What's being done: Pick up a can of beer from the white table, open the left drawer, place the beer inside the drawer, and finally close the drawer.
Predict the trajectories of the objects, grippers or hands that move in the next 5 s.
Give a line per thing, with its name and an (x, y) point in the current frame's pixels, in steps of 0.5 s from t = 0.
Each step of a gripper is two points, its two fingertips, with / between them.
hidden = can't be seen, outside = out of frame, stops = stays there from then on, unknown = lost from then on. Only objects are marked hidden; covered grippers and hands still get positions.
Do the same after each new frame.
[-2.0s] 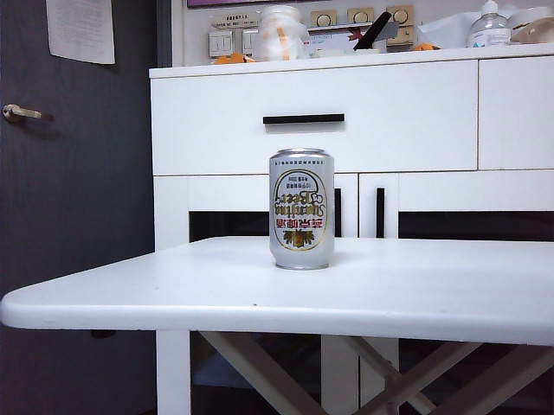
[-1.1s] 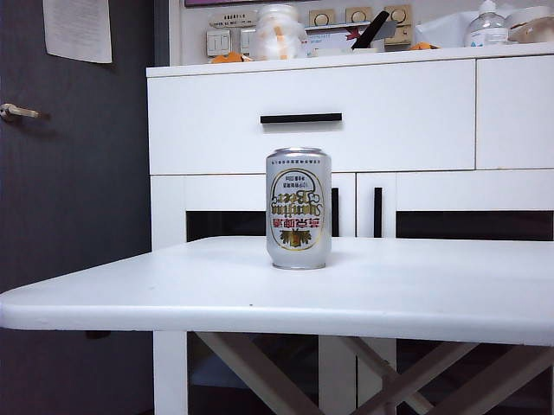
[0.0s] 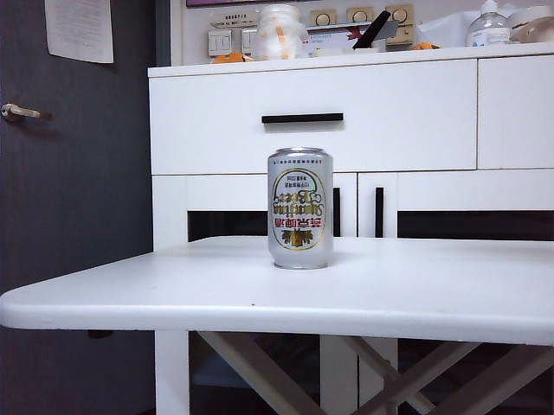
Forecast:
silver beer can: (301, 208) (301, 208) (301, 208) (301, 208) (311, 186) (355, 86) (409, 27) (444, 7) (468, 3) (482, 2) (482, 2)
robot's left gripper: outside outside outside outside outside outside outside outside (220, 54)/(220, 50) (248, 49)/(249, 46) (269, 96)/(266, 46)
robot's right gripper: outside (294, 17)/(345, 47) (265, 108)/(314, 125) (252, 172)/(301, 183) (258, 190)/(293, 196) (304, 82)/(343, 95) outside outside outside stops

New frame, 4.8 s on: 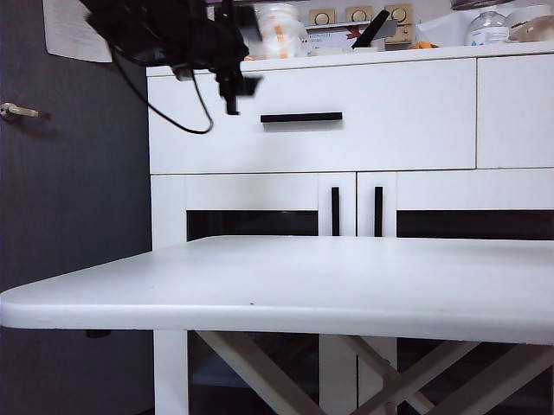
white drawer with black handle: (313, 118) (312, 118) (309, 117) (305, 117) (301, 117) (301, 117) (288, 114) (273, 110) (268, 103) (266, 96) (258, 89)
robot's left gripper: (260, 76)/(260, 43) (276, 110)/(272, 58) (287, 130)/(285, 82) (282, 135)/(281, 87) (275, 134)/(275, 102) (276, 120)/(276, 115) (272, 118)/(272, 113) (247, 113)/(247, 107) (238, 106)/(238, 99) (234, 101)/(234, 94) (223, 95)/(223, 87)

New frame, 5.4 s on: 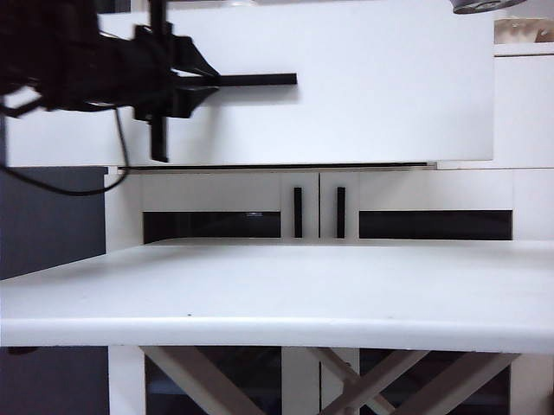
white drawer with black handle: (249, 83) (240, 69) (232, 62) (231, 58) (240, 60) stops
robot's left gripper: (206, 89)/(207, 80) (182, 75)/(183, 65) (166, 64)/(167, 54) (164, 68)/outside (221, 4)/outside outside outside outside outside stops
robot's right gripper: outside outside outside outside outside outside outside outside outside outside/(347, 3) outside

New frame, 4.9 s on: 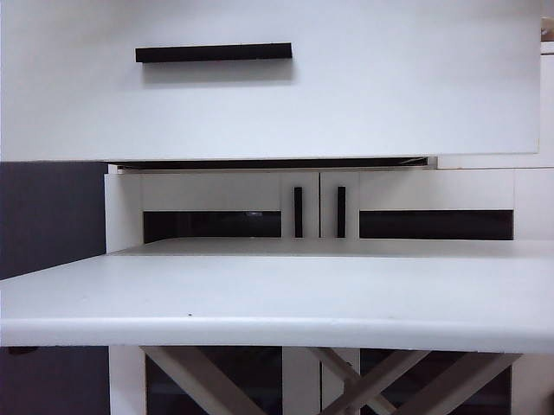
white drawer with black handle: (240, 60) (240, 60) (240, 60) (240, 60) (243, 64) (243, 71) (245, 77) (250, 81) (258, 92) (262, 101) (266, 109)
robot's left gripper: outside outside outside outside (142, 13)/(145, 13) (133, 34)/(136, 34) (134, 48)/(137, 48) (123, 53)/(126, 53) (162, 59)/(165, 58) (186, 76)/(189, 76) (205, 93)/(207, 92)

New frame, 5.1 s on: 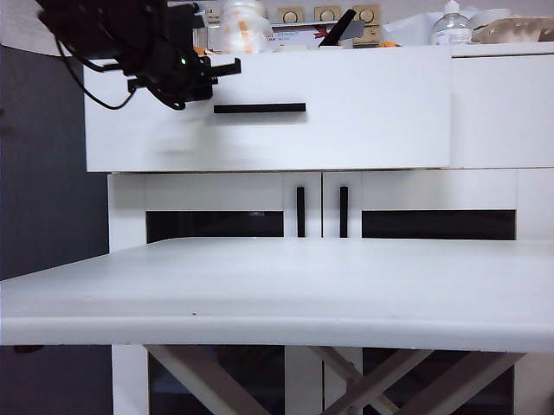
white drawer with black handle: (267, 110) (268, 114) (271, 116) (277, 117) stops
robot's left gripper: (206, 94)/(208, 94) (199, 105)/(201, 105) (192, 92)/(194, 92) (192, 45)/(195, 44) outside outside outside outside outside outside outside

